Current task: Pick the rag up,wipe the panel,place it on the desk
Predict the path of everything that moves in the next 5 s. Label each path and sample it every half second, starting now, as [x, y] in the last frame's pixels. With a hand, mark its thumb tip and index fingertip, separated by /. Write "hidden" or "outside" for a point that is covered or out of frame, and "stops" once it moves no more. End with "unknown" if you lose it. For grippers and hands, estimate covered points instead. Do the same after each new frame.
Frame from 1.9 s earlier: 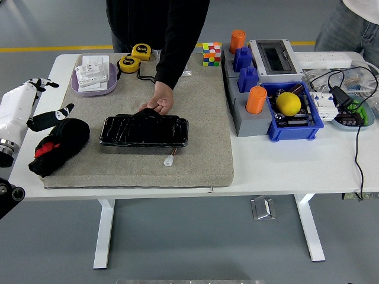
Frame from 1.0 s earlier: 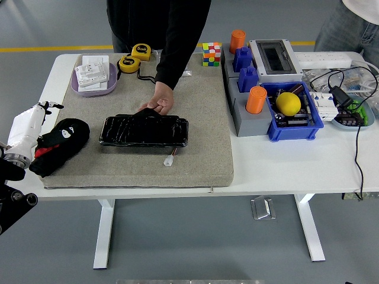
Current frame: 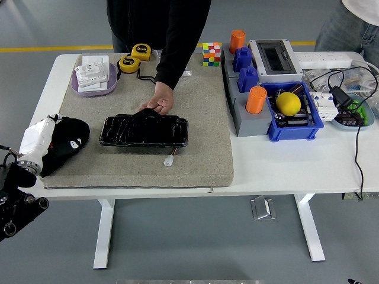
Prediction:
black rag with red tag: [60, 146] [61, 147] [60, 147] [59, 148] [61, 133] [73, 124] [92, 126] [111, 127] [134, 128] [150, 131] [160, 133]
left robot hand: [82, 140]/[66, 119] [78, 141]/[63, 120] [72, 140]/[60, 120] [69, 139]/[58, 121] [71, 124]/[60, 104] [82, 117]/[71, 96] [101, 120]/[94, 98] [122, 121]/[117, 99] [142, 124]/[140, 102] [158, 128]/[158, 106] [170, 130]/[172, 109]
right robot hand: [351, 283]/[348, 279] [351, 283]/[348, 280] [352, 283]/[349, 280] [352, 283]/[350, 280] [352, 283]/[349, 280] [353, 283]/[351, 280] [354, 283]/[352, 280] [356, 283]/[354, 281] [359, 283]/[357, 280] stops

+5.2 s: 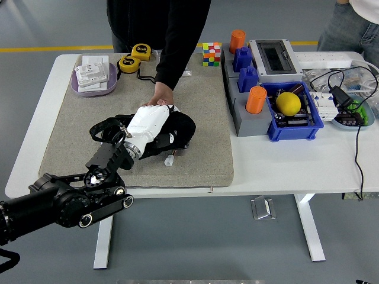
black rag with red tag: [165, 134] [162, 134] [150, 130] [135, 126] [115, 122] [99, 121] [104, 123] [123, 125] [146, 129] [164, 133] [165, 134]
left robot hand: [175, 131]/[178, 110] [173, 131]/[176, 110] [161, 127]/[163, 105] [144, 122]/[144, 100] [124, 117]/[123, 96] [107, 115]/[104, 93] [112, 117]/[110, 95] [132, 121]/[131, 99] [155, 126]/[157, 105] [174, 131]/[179, 110] [175, 133]/[180, 111]

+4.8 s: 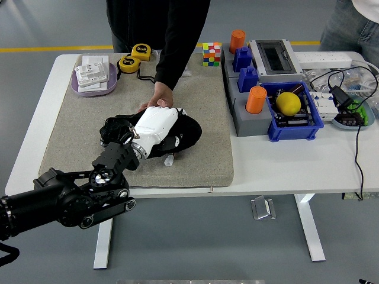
black rag with red tag: [170, 136] [158, 132] [141, 130] [122, 127] [108, 128] [101, 129] [110, 129] [132, 130] [148, 132] [157, 133] [167, 137]
left robot hand: [180, 134]/[185, 113] [167, 130]/[172, 109] [151, 127]/[154, 106] [131, 124]/[132, 103] [116, 124]/[117, 104] [109, 124]/[109, 103] [118, 125]/[119, 104] [141, 128]/[144, 107] [159, 131]/[164, 110] [167, 132]/[172, 111] [177, 136]/[182, 115]

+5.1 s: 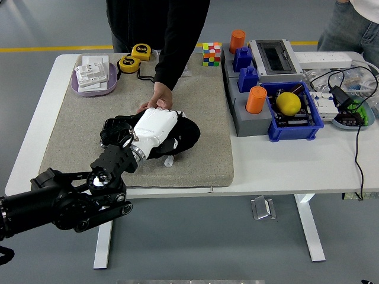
black rag with red tag: [169, 137] [157, 132] [139, 128] [123, 128] [108, 127] [97, 127] [79, 122] [68, 127] [62, 131] [65, 139] [68, 142]
left robot hand: [179, 137]/[184, 115] [167, 131]/[172, 110] [149, 126]/[153, 105] [134, 125]/[136, 104] [118, 124]/[119, 102] [105, 124]/[105, 102] [87, 119]/[86, 97] [77, 122]/[74, 101] [71, 125]/[66, 105] [75, 133]/[68, 113] [81, 138]/[73, 117]

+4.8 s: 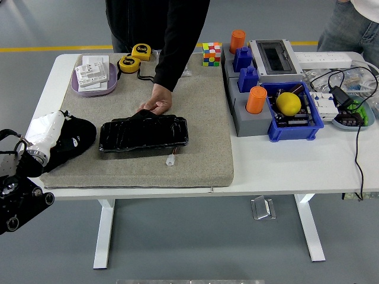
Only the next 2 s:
left robot hand: [79, 138]/[70, 117] [83, 138]/[78, 117] [91, 137]/[79, 112] [91, 130]/[77, 106] [78, 102]/[54, 81]
human hand: [144, 109]/[137, 112] [142, 109]/[134, 111] [165, 106]/[158, 112] [168, 113]/[160, 111] [166, 110]/[160, 111]

